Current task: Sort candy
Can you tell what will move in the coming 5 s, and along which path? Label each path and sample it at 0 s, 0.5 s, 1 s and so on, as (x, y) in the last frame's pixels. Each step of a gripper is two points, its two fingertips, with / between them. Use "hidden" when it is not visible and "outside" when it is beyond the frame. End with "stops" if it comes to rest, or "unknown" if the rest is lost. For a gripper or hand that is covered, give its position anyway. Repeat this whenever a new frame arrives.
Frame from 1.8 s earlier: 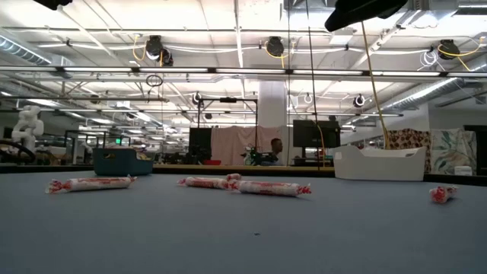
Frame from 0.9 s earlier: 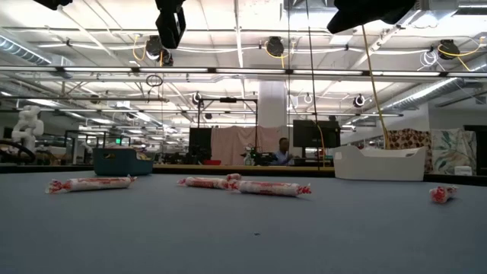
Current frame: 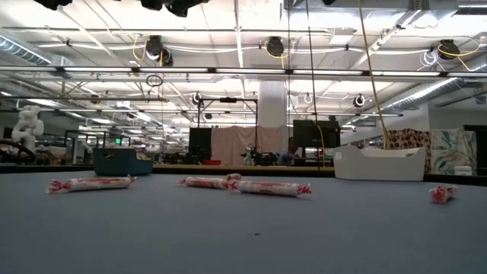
red and white candy roll: hidden (215, 1) (213, 1) (213, 1) (222, 1) (230, 2) hidden hidden hidden hidden hidden
robot's left gripper: outside outside outside outside outside outside (212, 45)/(203, 21) (184, 101)/(179, 88) (178, 105)/(175, 85) (169, 102)/(161, 78) (123, 136)/(112, 123)

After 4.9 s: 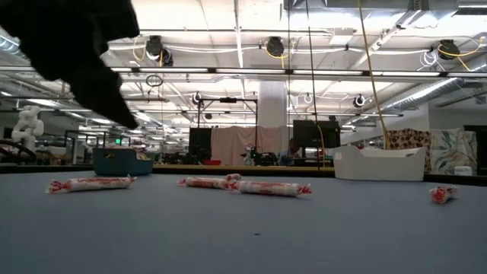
red and white candy roll: (91, 184) (91, 184) (97, 176) (126, 138) (156, 97) (188, 44) (207, 14) (207, 16) (207, 19) (206, 17) (205, 8)
robot's left gripper: (137, 125)/(125, 107) (101, 169)/(95, 170) (105, 192)/(105, 197) (113, 183)/(113, 186) (172, 91)/(171, 92) (213, 4)/(213, 6) (218, 11)/(216, 17) (220, 14)/(218, 19) (218, 18)/(219, 16) (218, 19)/(220, 12) (221, 6)/outside
robot's right gripper: outside outside outside (318, 37)/(325, 36) (281, 33)/(284, 37) (285, 38)/(288, 42) (328, 0)/(323, 8) (330, 3)/(326, 11) outside (277, 0)/(288, 13) (258, 7)/(269, 22)

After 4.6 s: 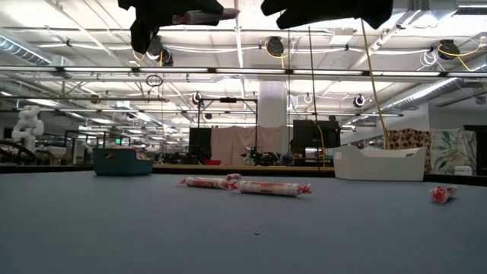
red and white candy roll: (205, 17) (202, 4) (196, 6) (193, 17) (191, 29) (189, 40) hidden hidden hidden hidden hidden
robot's left gripper: (219, 17)/(221, 10) outside outside (208, 16)/(205, 10) (204, 25)/(201, 20) (209, 35)/(204, 12) (203, 38)/outside (202, 41)/(184, 3) (203, 43)/(188, 8) (211, 94)/(204, 85) (215, 107)/(205, 99)
robot's right gripper: (269, 12)/(281, 25) (252, 17)/(263, 33) outside/(238, 18) (211, 8)/(219, 28) (209, 22)/(211, 27) (217, 32)/(219, 36) outside outside outside outside outside

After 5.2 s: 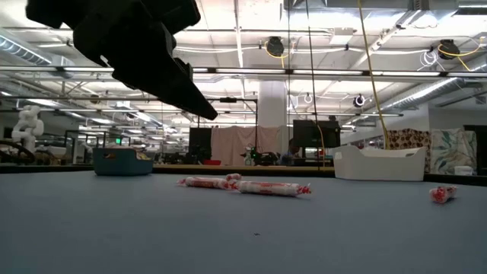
red and white candy roll: (207, 183) (207, 183) (207, 183) (207, 183) (207, 183) (209, 173) (213, 124) (214, 40) (214, 24) (212, 28) (211, 33)
robot's left gripper: (215, 115)/(207, 108) (222, 124)/(207, 117) (212, 155)/(198, 157) (202, 160)/(192, 161) (209, 191)/(199, 197) (203, 198)/(201, 199) (222, 130)/(219, 129) (219, 38)/(217, 38) (218, 21)/(217, 27) (218, 19)/(217, 25) (219, 25)/(216, 20)

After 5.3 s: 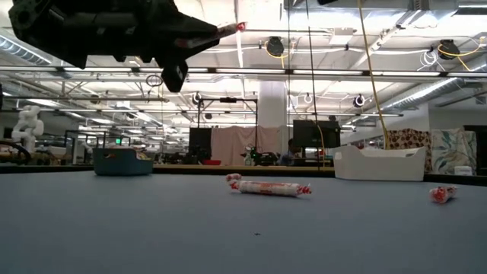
red and white candy roll: (210, 36) (203, 60) (197, 82) (196, 95) (195, 98) (195, 99) (214, 90) (245, 74) hidden hidden hidden
robot's left gripper: (218, 38)/(216, 30) (215, 44)/(212, 40) (206, 83)/(203, 79) (202, 98)/(199, 95) (202, 100)/(199, 97) (201, 99)/(199, 97) (206, 100)/(197, 83) (206, 75)/(180, 37) (205, 75)/(181, 35) (206, 85)/(185, 50) (221, 101)/(203, 73)
robot's right gripper: outside/(320, 3) (266, 44)/(271, 52) (235, 75)/(241, 85) (213, 79)/(223, 91) (202, 97)/(212, 106) (202, 98)/(204, 100) (211, 102)/(212, 103) (308, 34)/(308, 39) outside outside outside

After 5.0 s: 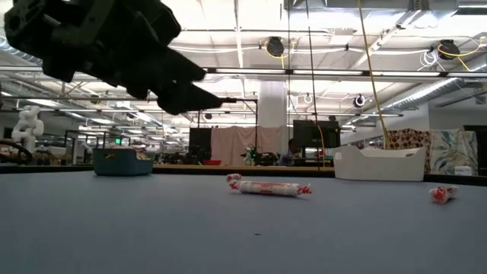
red and white candy roll: (270, 188) (270, 188) (270, 188) (271, 188) (272, 188) (273, 189) (273, 142) (271, 72) (266, 35) (262, 2) (261, 2)
robot's left gripper: (221, 101)/(203, 73) (250, 142)/(236, 134) (249, 152)/(235, 148) (265, 152)/(255, 150) (276, 200)/(265, 208) (270, 215)/(266, 219) (272, 189)/(270, 190) (279, 65)/(278, 59) (276, 3)/outside (277, 1)/outside (278, 2)/outside
robot's right gripper: outside outside outside outside outside outside outside outside/(355, 3) outside/(341, 9) outside/(347, 8) outside/(347, 7)

